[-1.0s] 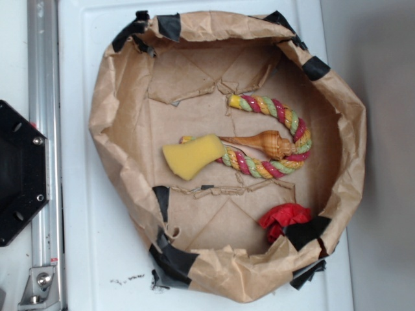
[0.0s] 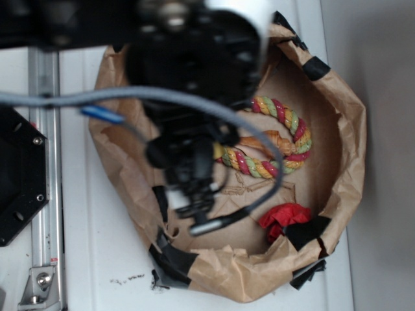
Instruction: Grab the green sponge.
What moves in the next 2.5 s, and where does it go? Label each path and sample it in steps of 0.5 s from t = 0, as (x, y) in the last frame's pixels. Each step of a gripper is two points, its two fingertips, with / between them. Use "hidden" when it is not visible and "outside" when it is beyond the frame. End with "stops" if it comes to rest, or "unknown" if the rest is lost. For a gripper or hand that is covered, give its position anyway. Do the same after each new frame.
yellow-green sponge: (193, 156) (193, 156) (193, 156) (194, 156) (203, 140) (229, 131)
black robot gripper: (166, 111)/(182, 170) (200, 122)/(213, 168) (200, 128)/(213, 171) (203, 139)/(210, 163) (215, 124)/(222, 148) (241, 112)/(249, 139)

